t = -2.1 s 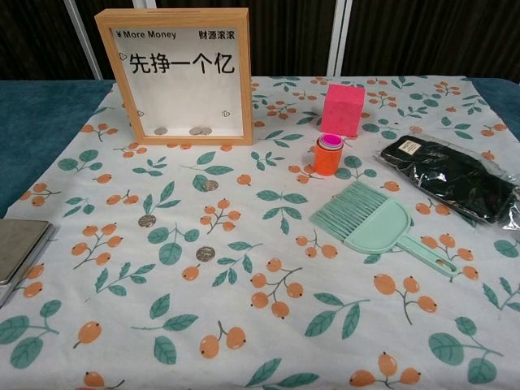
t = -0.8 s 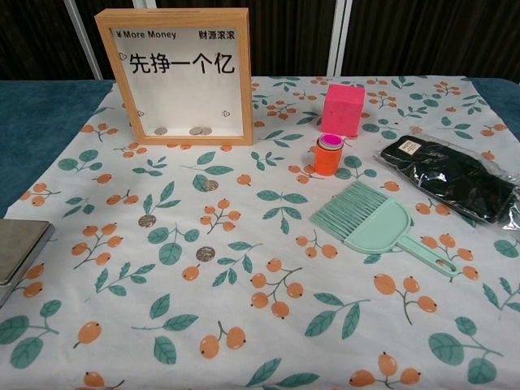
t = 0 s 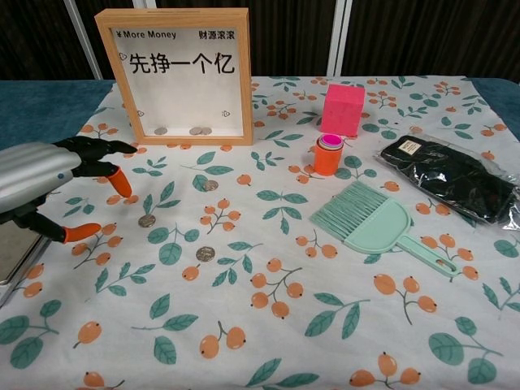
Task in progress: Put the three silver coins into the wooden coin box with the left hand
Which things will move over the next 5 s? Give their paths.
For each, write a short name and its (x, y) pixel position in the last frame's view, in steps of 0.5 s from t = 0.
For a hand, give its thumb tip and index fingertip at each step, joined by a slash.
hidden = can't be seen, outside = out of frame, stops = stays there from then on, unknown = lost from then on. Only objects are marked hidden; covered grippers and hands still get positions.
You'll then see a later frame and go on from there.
silver coin: (147, 220) (147, 220) (147, 220) (148, 221) (148, 221) (147, 221) (148, 217) (150, 208) (153, 179) (157, 145) hidden
left robot hand: (99, 227)/(128, 196) (122, 226)/(145, 206) (129, 228)/(148, 212) (137, 231)/(152, 218) (140, 229)/(151, 220) (142, 226)/(150, 222) (143, 221)/(149, 218) (144, 208)/(149, 206) (148, 177)/(152, 175) (150, 142)/(155, 141) outside

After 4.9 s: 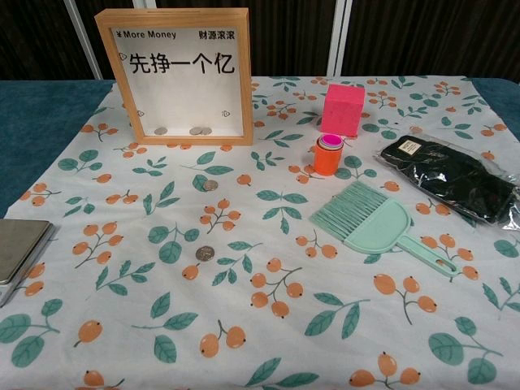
silver coin: hidden hidden hidden hidden (171, 2) (172, 5) (175, 7) (188, 125) (189, 131) (189, 131) hidden
left robot hand: outside outside outside outside (165, 0)/(171, 0) (168, 1)/(173, 0) (171, 5)/(175, 1) (167, 14)/(177, 0) outside (133, 82)/(153, 41) (186, 222)/(210, 195)

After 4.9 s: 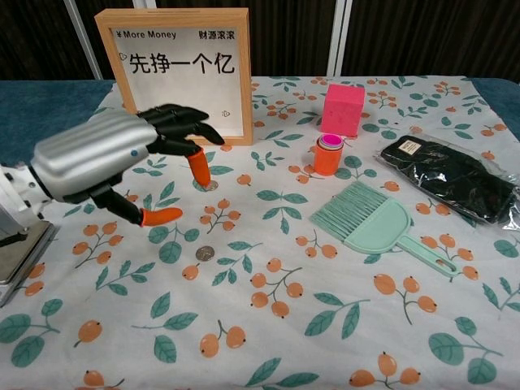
silver coin: (205, 253) (205, 253) (205, 252) (205, 251) (205, 251) (205, 252) (203, 252) (193, 255) (194, 228) (188, 135) hidden
left robot hand: (181, 213)/(205, 185) (206, 257)/(229, 236) (202, 262)/(221, 247) (187, 257)/(207, 238) (188, 258)/(208, 244) (193, 258)/(212, 249) (194, 258)/(210, 251) (192, 258)/(198, 255) (196, 232)/(200, 230) (191, 141)/(195, 137) outside

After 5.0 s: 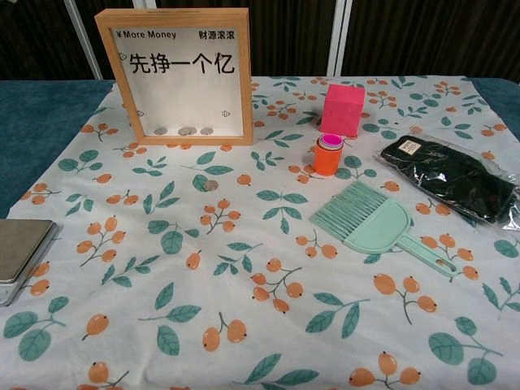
silver coin: hidden hidden hidden hidden (171, 1) (170, 5) (170, 6) (170, 6) (172, 7) (178, 7) (177, 31)
left robot hand: outside outside outside (163, 0)/(170, 0) (169, 2)/(174, 0) (170, 8)/(174, 3) (170, 9)/(174, 3) (169, 10)/(175, 3) (170, 11)/(176, 4) (177, 11)/(183, 3) (181, 11)/(188, 0)

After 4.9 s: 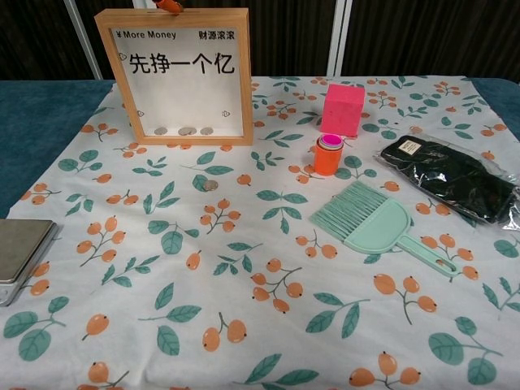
silver coin: (180, 11) (169, 111) (167, 131) (167, 131) hidden hidden hidden hidden hidden hidden hidden
silver coin: (210, 185) (210, 185) (210, 185) (210, 185) (210, 185) (210, 185) (210, 185) (210, 185) (207, 186) (204, 187) (200, 183)
left robot hand: (181, 11)/(188, 0) outside outside (119, 138)/(133, 119) (153, 175)/(168, 157) (186, 191)/(204, 174) (200, 191)/(218, 175) (203, 191)/(219, 180) (204, 193)/(214, 186) (203, 193)/(211, 187) (199, 188)/(207, 185)

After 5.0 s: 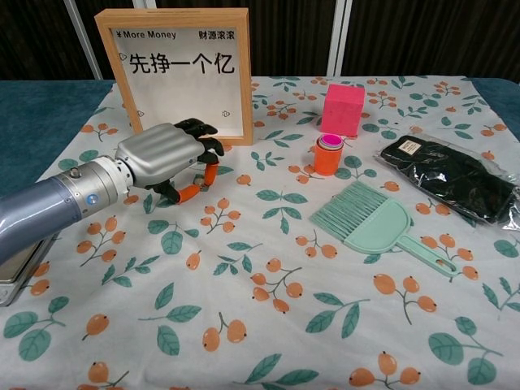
silver coin: (200, 183) (198, 176) (194, 173) (200, 147) (236, 72) hidden hidden hidden hidden (185, 5) (185, 6)
left robot hand: (198, 188)/(207, 184) (196, 179)/(202, 178) (194, 177)/(198, 177) (202, 150)/(205, 151) (238, 75)/(244, 77) outside outside outside (179, 0)/(186, 1) (184, 2)/(188, 4) (184, 2)/(188, 4)

